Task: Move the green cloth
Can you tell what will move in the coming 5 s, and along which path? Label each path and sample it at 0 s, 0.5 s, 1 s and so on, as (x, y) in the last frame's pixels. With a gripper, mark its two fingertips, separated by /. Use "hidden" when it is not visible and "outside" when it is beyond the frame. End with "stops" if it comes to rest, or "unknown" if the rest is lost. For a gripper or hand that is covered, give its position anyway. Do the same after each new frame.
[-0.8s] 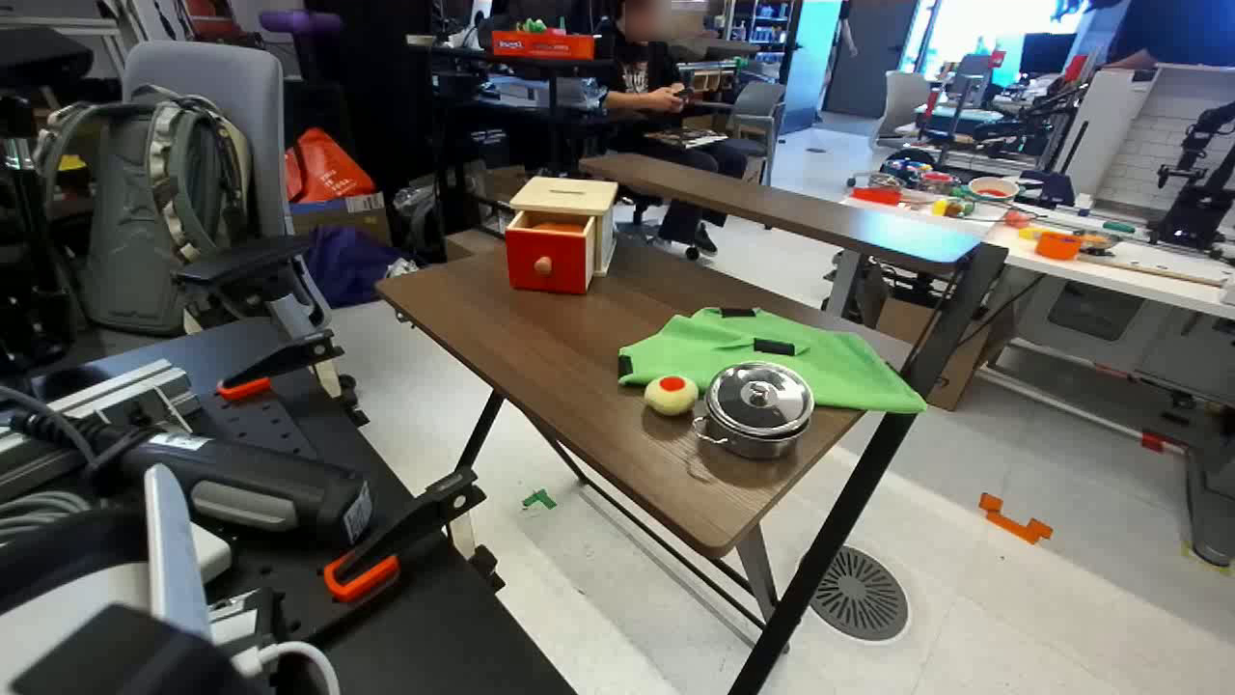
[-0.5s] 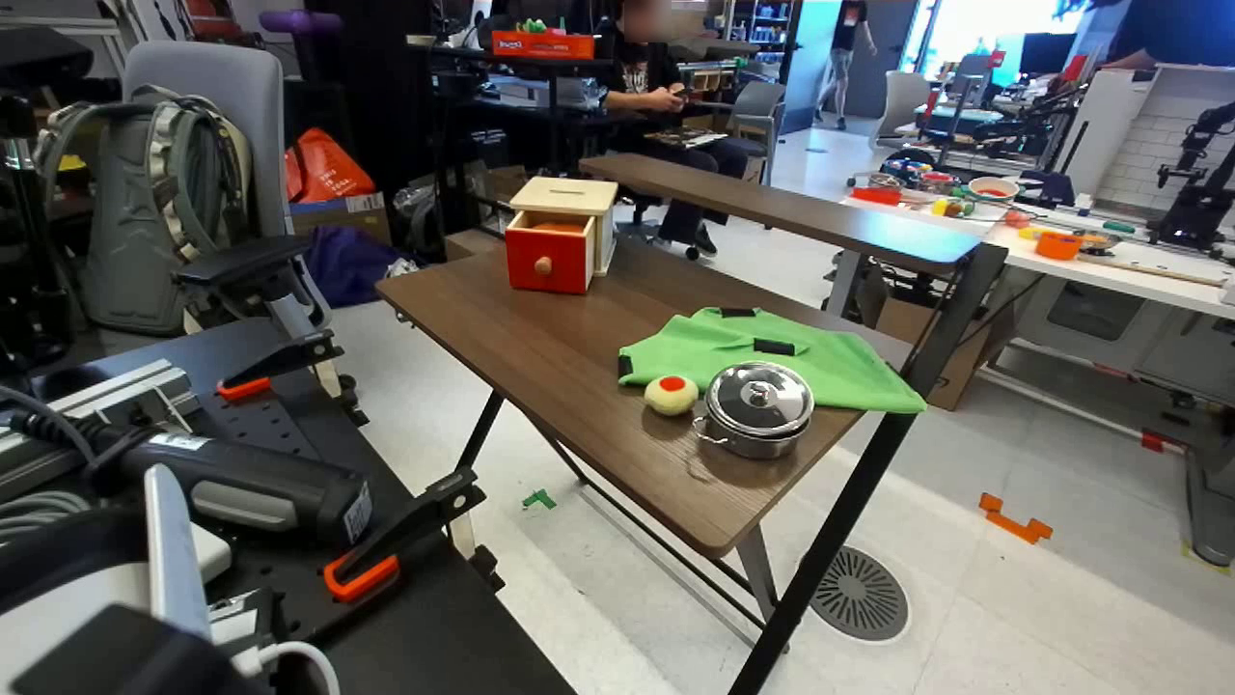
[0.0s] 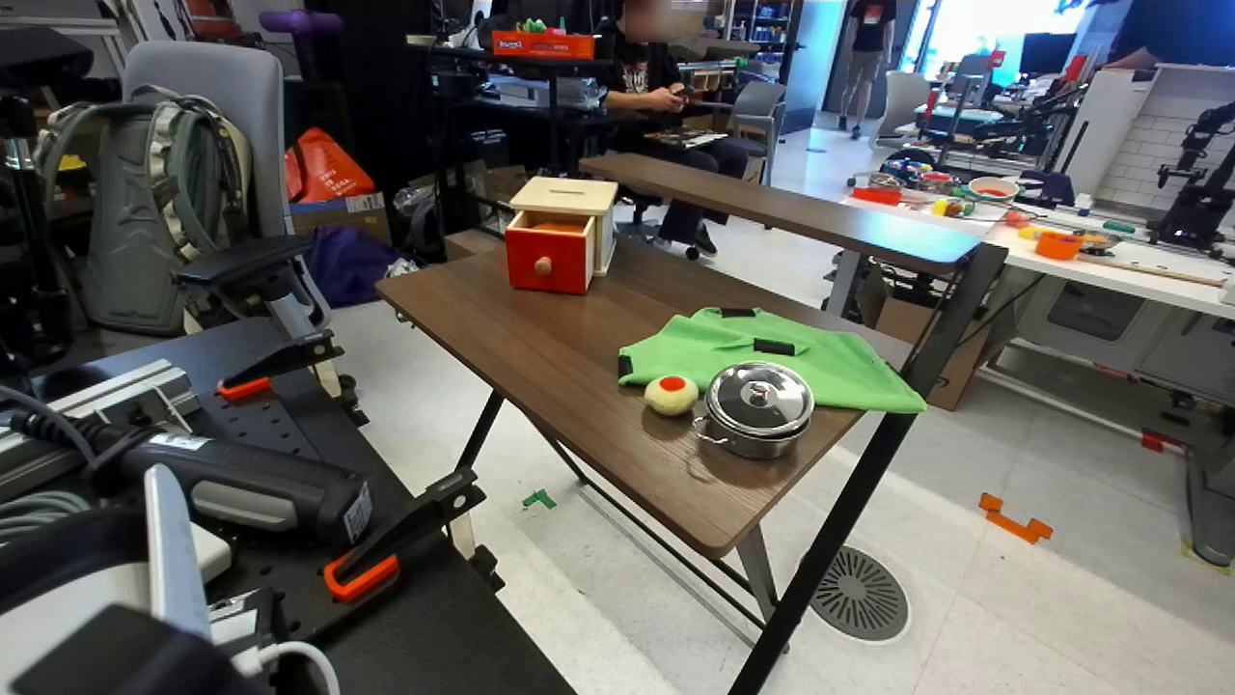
gripper: outside outside outside (736, 146)/(668, 130) (741, 195)/(677, 175) (758, 199)/(697, 177) (781, 253)/(726, 228) (798, 312)/(745, 282) (806, 353)/(754, 319) (796, 373)/(746, 339) (785, 377)/(737, 344)

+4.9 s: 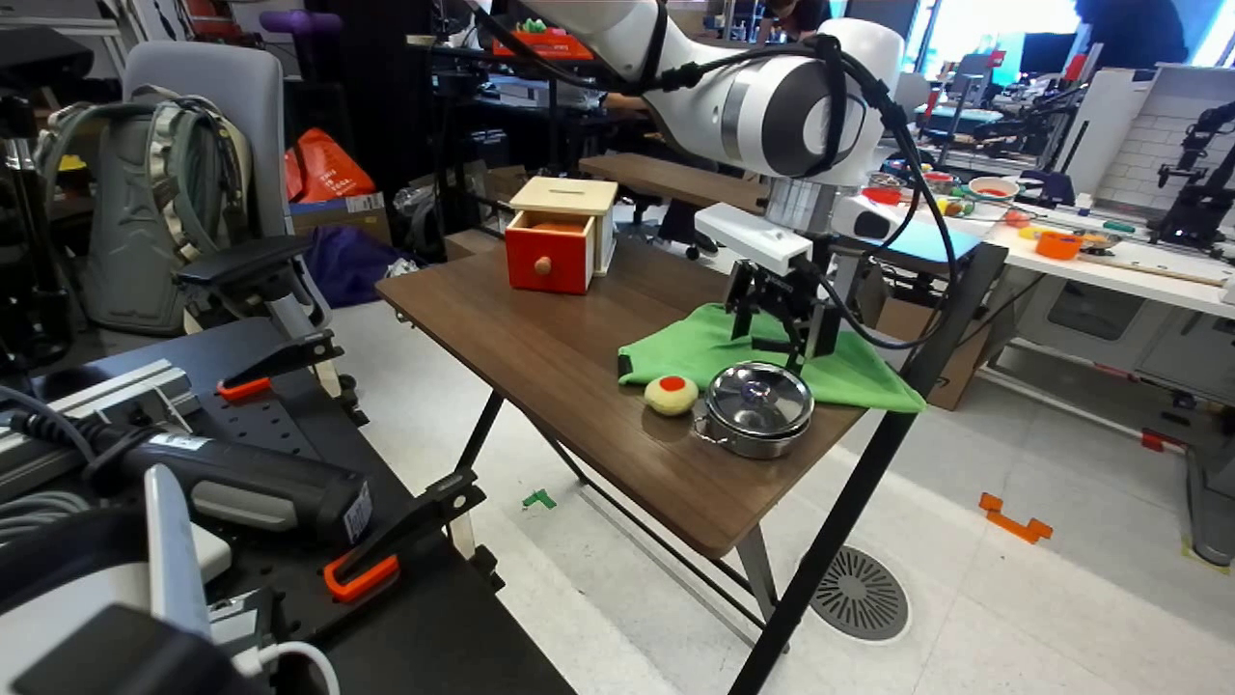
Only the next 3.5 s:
green cloth: (766, 359) (741, 349) (715, 340) (692, 331) (677, 326) (667, 334) (645, 351) (594, 377)
gripper: (788, 380)/(740, 345) (767, 367)/(720, 336) (729, 370)/(685, 342) (709, 357)/(665, 333) (698, 354)/(654, 332) (688, 362)/(642, 339) (672, 379)/(623, 354) (626, 395)/(578, 366)

